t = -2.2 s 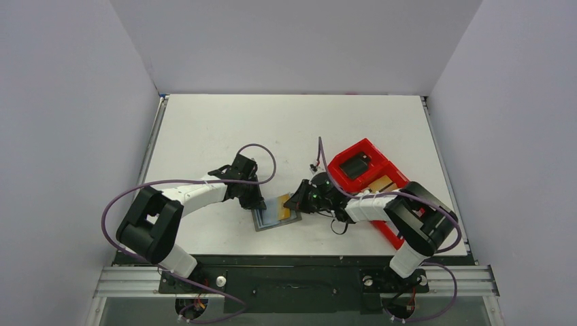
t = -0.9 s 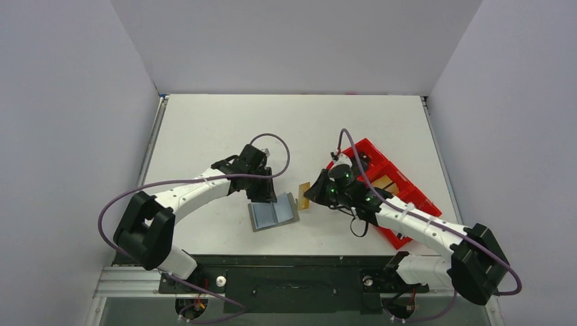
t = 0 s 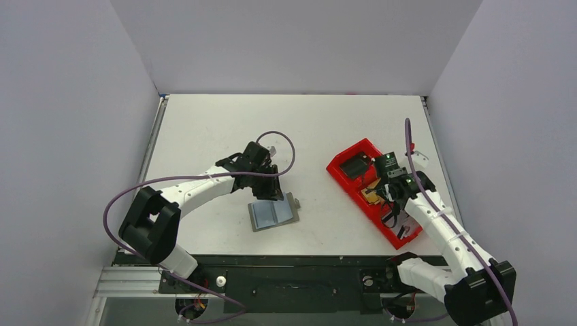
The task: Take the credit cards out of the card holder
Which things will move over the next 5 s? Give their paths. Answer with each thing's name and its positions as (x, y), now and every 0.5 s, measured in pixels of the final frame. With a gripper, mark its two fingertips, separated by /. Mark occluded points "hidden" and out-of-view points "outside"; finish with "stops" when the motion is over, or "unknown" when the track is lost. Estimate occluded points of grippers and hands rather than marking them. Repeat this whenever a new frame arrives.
left gripper: (277, 201)/(283, 199) (277, 201)/(283, 199) (277, 201)/(283, 199) (269, 194)/(275, 192) (239, 194)/(246, 191) (232, 195)/(239, 192) (233, 195)/(240, 192) (233, 197)/(241, 194) (242, 204)/(249, 201) (249, 210)/(256, 208) (252, 212)/(258, 210)
right gripper: (376, 188)/(380, 192) (377, 189)/(382, 194) (374, 185)/(384, 195) (363, 186)/(373, 194) (290, 190)/(296, 194) (259, 215)/(268, 215) (254, 219)/(263, 221) (252, 215)/(260, 220) (262, 214)/(268, 217) stops

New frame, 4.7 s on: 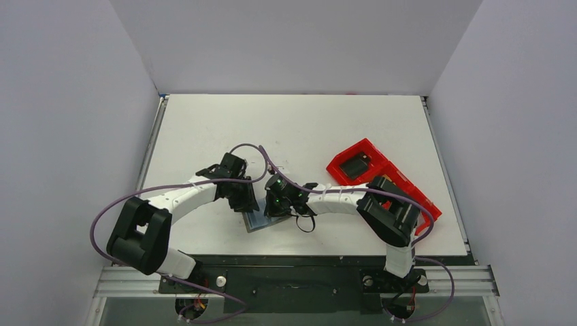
left gripper: (252, 212)/(259, 210) (252, 211)/(258, 210) (263, 205)/(269, 204) (273, 204)/(281, 201) (273, 200)/(286, 195) (259, 197)/(273, 190) (243, 200)/(256, 194) (238, 203)/(250, 197) (240, 203)/(250, 198) (242, 205)/(253, 200) (247, 208)/(257, 203)
right gripper: (265, 214)/(271, 217) (266, 215)/(272, 217) (272, 206)/(278, 210) (283, 203)/(289, 207) (286, 206)/(292, 210) (276, 208)/(282, 213) (263, 212)/(269, 216) (257, 215)/(264, 218) (260, 214)/(265, 217) (264, 213)/(270, 215) (264, 213)/(270, 215)

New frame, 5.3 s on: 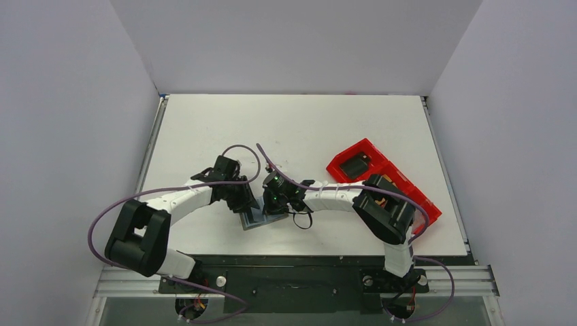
left gripper: (250, 211)/(260, 208) (250, 210)/(257, 209) (260, 204)/(267, 202) (270, 205)/(280, 201) (269, 197)/(282, 193) (250, 197)/(262, 191) (245, 205)/(252, 203) (244, 210)/(250, 209) (246, 209)/(252, 208) stops
right gripper: (264, 213)/(270, 215) (266, 213)/(271, 216) (273, 198)/(278, 202) (287, 203)/(292, 207) (283, 204)/(289, 208) (264, 207)/(270, 211) (256, 212)/(261, 215) (258, 210)/(263, 213) (260, 209)/(265, 212) (262, 207)/(267, 211) (263, 207)/(269, 210)

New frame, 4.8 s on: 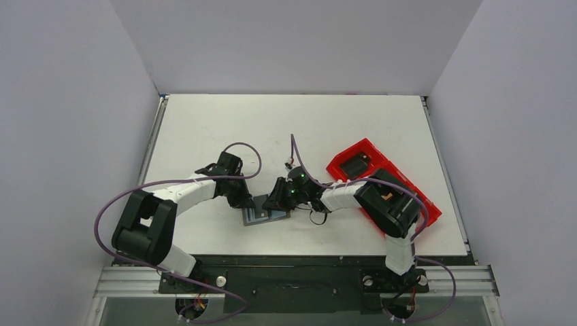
black credit card: (260, 207) (261, 206) (262, 206) (265, 206) (266, 205) (268, 205) (275, 204) (281, 201) (308, 180) (347, 164) (356, 166)
left gripper: (250, 208)/(255, 207) (250, 208)/(255, 207) (250, 208)/(255, 207) (250, 208)/(255, 207) (250, 208)/(255, 207) (250, 208)/(255, 207) (249, 208)/(255, 207) (251, 199)/(257, 197) (254, 193)/(262, 190) stops
right gripper: (262, 207)/(269, 210) (266, 206)/(271, 210) (269, 203)/(275, 209) (272, 200)/(276, 208) (271, 200)/(273, 207) (272, 199)/(274, 205) (277, 198)/(279, 203) (283, 195)/(286, 200) (312, 177)/(314, 181) (348, 161)/(352, 165) (359, 163)/(364, 166)

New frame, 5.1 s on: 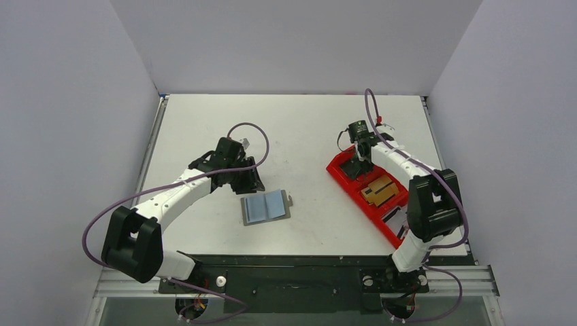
left gripper: (256, 192)/(265, 189) (256, 192)/(265, 189) (253, 192)/(263, 189) (239, 197)/(248, 193) (229, 199)/(239, 194) (225, 201)/(236, 196) (228, 204)/(238, 198) (234, 206)/(244, 201) (244, 209)/(254, 205) (249, 210)/(256, 208) (253, 209)/(259, 208)
right gripper: (359, 165)/(364, 167) (357, 160)/(367, 166) (349, 158)/(360, 164) (296, 177)/(305, 182) (260, 199)/(269, 202) (249, 209)/(257, 212) (250, 210)/(258, 214) (258, 209)/(264, 213) (260, 208)/(267, 211) (262, 209)/(268, 212) (265, 205)/(271, 208)

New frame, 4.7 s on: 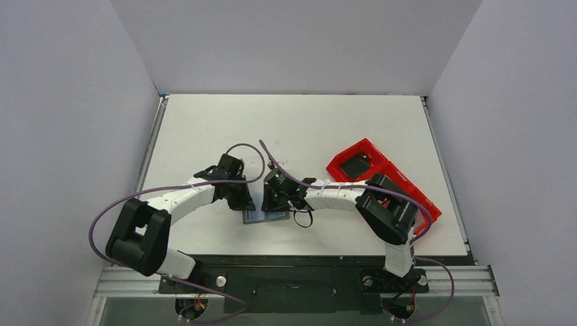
left gripper: (249, 211)/(255, 210) (257, 207)/(264, 206) (271, 204)/(280, 202) (271, 202)/(285, 196) (244, 190)/(260, 182) (232, 201)/(248, 194) (233, 202)/(248, 195) (239, 204)/(253, 198) (248, 207)/(259, 202) (250, 209)/(259, 207) (253, 211)/(259, 210)
right gripper: (262, 210)/(269, 213) (268, 201)/(274, 205) (286, 198)/(292, 203) (287, 198)/(293, 203) (266, 201)/(272, 204) (253, 206)/(260, 209) (255, 208)/(262, 210) (259, 208)/(265, 210) (262, 207)/(268, 210) (263, 208)/(269, 211) (266, 210)/(271, 213)

